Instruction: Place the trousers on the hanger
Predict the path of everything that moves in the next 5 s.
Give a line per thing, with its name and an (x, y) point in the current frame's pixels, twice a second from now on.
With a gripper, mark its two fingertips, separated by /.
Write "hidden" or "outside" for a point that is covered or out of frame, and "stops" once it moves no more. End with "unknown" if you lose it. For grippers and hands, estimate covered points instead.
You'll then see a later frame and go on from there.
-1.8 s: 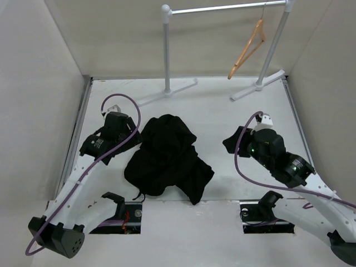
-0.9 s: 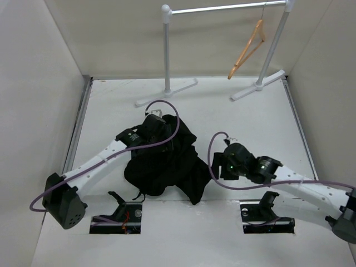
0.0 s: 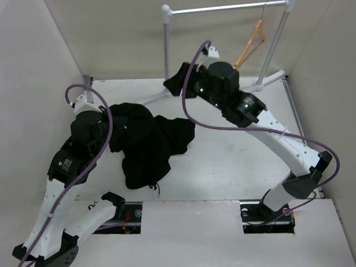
black trousers: (148, 142) (149, 143) (153, 144) (169, 149) (185, 154) (193, 156) (191, 156) (169, 144) (166, 147) (166, 147) (182, 141)
robot's left gripper: (126, 118)/(127, 117) (121, 132)/(122, 132) (117, 123)/(118, 122) (106, 122)/(106, 121) (105, 161)/(113, 153) (163, 130)/(177, 125) (189, 123)/(190, 122) (90, 93)/(92, 90) (100, 139)/(107, 129) (140, 146)/(150, 140) (130, 157)/(141, 150)
robot's right gripper: (164, 84)/(175, 84) (164, 171)/(175, 169) (174, 150)/(174, 150) (238, 117)/(238, 117) (261, 145)/(261, 145) (251, 150)/(251, 150) (236, 157)/(236, 157) (236, 150)/(236, 150) (247, 140)/(252, 144) (249, 128)/(256, 136) (253, 126)/(253, 126)

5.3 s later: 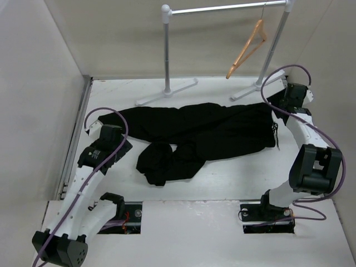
black trousers: (195, 136) (195, 136) (195, 136) (193, 138) (193, 138) (192, 138) (190, 138) (189, 137) (187, 138) (186, 139) (182, 135)
robot's left gripper: (115, 156)/(127, 146) (148, 159)/(162, 155) (134, 152)/(135, 151) (99, 153)/(106, 140) (113, 135)/(117, 128) (112, 122)/(112, 121) (105, 114)/(106, 113) (114, 94)/(114, 93) (88, 140)/(96, 132) (108, 131)/(114, 125) (104, 112)/(104, 112)
robot's right gripper: (269, 99)/(274, 108) (235, 126)/(240, 130) (228, 143)/(236, 148) (231, 147)/(234, 148) (225, 150)/(228, 151) (222, 154)/(227, 156) (218, 153)/(226, 156) (225, 148)/(231, 151) (224, 150)/(231, 154) (227, 145)/(233, 148) (261, 137)/(266, 145)

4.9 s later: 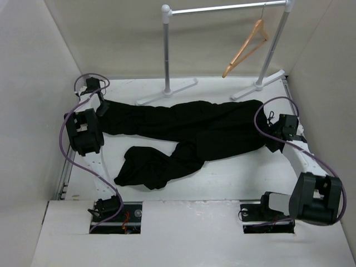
black trousers: (182, 135) (182, 135) (182, 135) (181, 132) (180, 129) (180, 126) (177, 131) (177, 131) (177, 132) stops
robot's left gripper: (105, 114)/(105, 114) (113, 123)/(120, 117) (129, 159)/(139, 153) (129, 157)/(130, 156) (95, 138)/(96, 137) (87, 169)/(93, 158) (98, 155)/(105, 145) (107, 173)/(110, 169) (82, 149)/(82, 149) (102, 147)/(109, 138) (109, 134)/(111, 131)
robot's right gripper: (260, 136)/(265, 144) (270, 141)/(270, 141) (266, 128)/(270, 137) (264, 135)/(268, 144) (270, 137)/(270, 137) (271, 138)/(271, 138) (270, 138)/(270, 138) (269, 142)/(269, 142) (273, 142)/(273, 142) (266, 153)/(266, 153) (251, 156)/(251, 156)

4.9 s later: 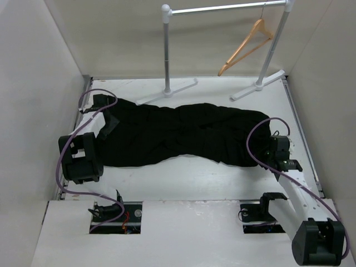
black trousers: (178, 134) (178, 134) (178, 134) (178, 134) (178, 134) (178, 134) (175, 137) (180, 144) stops
robot's left gripper: (107, 136)/(114, 129) (85, 137)/(86, 136) (100, 177)/(105, 167) (98, 164)/(99, 163) (82, 151)/(84, 148) (100, 163)/(102, 156) (82, 163)/(83, 162) (77, 166)/(79, 163) (92, 132)/(98, 124) (108, 118)/(113, 112) (108, 122)/(113, 116)
robot's right gripper: (253, 156)/(253, 156) (256, 157)/(256, 157) (253, 155)/(253, 155) (252, 155)/(252, 155) (261, 153)/(261, 153) (256, 153)/(256, 153) (258, 152)/(258, 152) (275, 154)/(275, 154) (287, 131)/(291, 141) (267, 120)/(268, 123) (261, 112)/(265, 118)

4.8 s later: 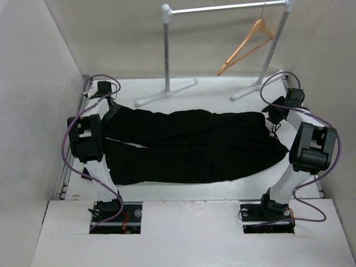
black trousers: (182, 146) (182, 145) (183, 143) (185, 141) (181, 142) (179, 142) (179, 142) (179, 142) (180, 140) (180, 140) (180, 135)
robot's left gripper: (109, 119)/(115, 113) (106, 121)/(109, 117) (97, 118)/(100, 114) (93, 126)/(97, 119) (97, 131)/(97, 130) (90, 137)/(95, 127) (100, 184)/(103, 173) (105, 188)/(106, 183) (101, 164)/(102, 163) (105, 162)/(105, 161) (91, 155)/(91, 154)
robot's right gripper: (263, 112)/(267, 118) (260, 114)/(260, 114) (269, 103)/(271, 107) (263, 100)/(264, 102) (232, 134)/(235, 137) (232, 145)/(236, 147) (220, 162)/(228, 165) (220, 162)/(229, 167) (253, 152)/(255, 154) (269, 151)/(273, 157) (271, 156)/(271, 156)

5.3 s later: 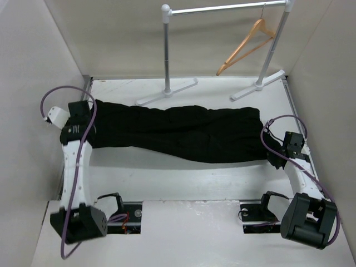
black trousers: (180, 131) (179, 128) (180, 126) (180, 125) (181, 122) (181, 120) (181, 120) (181, 120) (178, 119) (174, 119) (171, 119)
robot's left gripper: (83, 133)/(83, 132) (87, 121)/(88, 121) (85, 131)/(85, 131) (86, 127)/(86, 126) (94, 105)/(94, 104) (95, 113)/(103, 107) (104, 153)/(107, 144) (103, 138)/(104, 136) (94, 122)/(94, 121) (88, 126)/(88, 125) (85, 131)/(86, 130)
robot's right gripper: (269, 158)/(269, 158) (266, 130)/(266, 130) (268, 116)/(268, 116) (270, 128)/(270, 128) (265, 104)/(265, 104) (261, 96)/(266, 103) (240, 113)/(241, 114) (220, 140)/(224, 142) (230, 135)/(235, 139) (240, 134)/(246, 140) (247, 123)/(249, 125)

